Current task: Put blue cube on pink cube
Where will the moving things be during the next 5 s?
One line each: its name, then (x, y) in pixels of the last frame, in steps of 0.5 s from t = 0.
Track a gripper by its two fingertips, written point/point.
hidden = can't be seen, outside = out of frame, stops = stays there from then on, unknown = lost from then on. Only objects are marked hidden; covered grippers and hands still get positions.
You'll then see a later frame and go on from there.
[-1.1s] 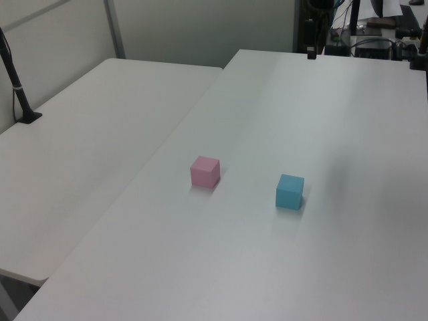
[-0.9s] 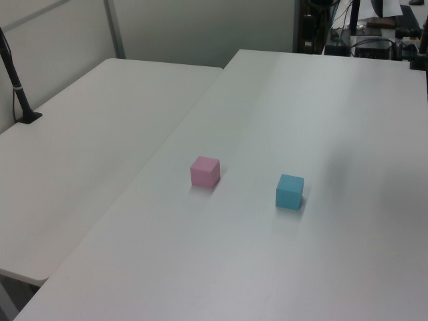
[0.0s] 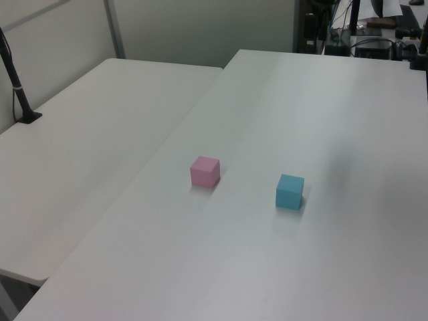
gripper: (322, 42)/(312, 54) (322, 42)/(312, 54) (320, 42)/(309, 54) (307, 44)/(297, 56) (307, 47)/(296, 58) (298, 77)/(293, 91) (284, 132)/(282, 149) (291, 160)/(290, 180) (294, 168)/(295, 188) (291, 180)/(291, 200) (292, 189)/(292, 203)

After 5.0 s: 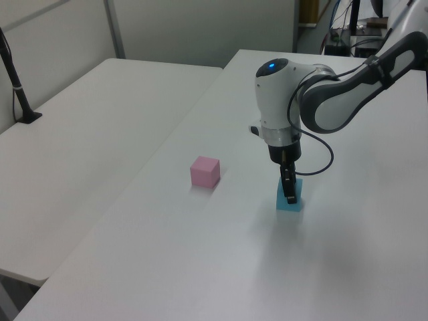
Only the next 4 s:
blue cube: (290, 195) (293, 169) (290, 144) (251, 135) (225, 137) (210, 148) (207, 153) stops
gripper: (292, 189)/(292, 203) (294, 168)/(295, 182) (296, 139)/(295, 153) (260, 128)/(256, 140) (227, 137)/(219, 148) (218, 138)/(209, 150) (214, 141)/(205, 155) (227, 107)/(215, 122) (277, 82)/(265, 98)

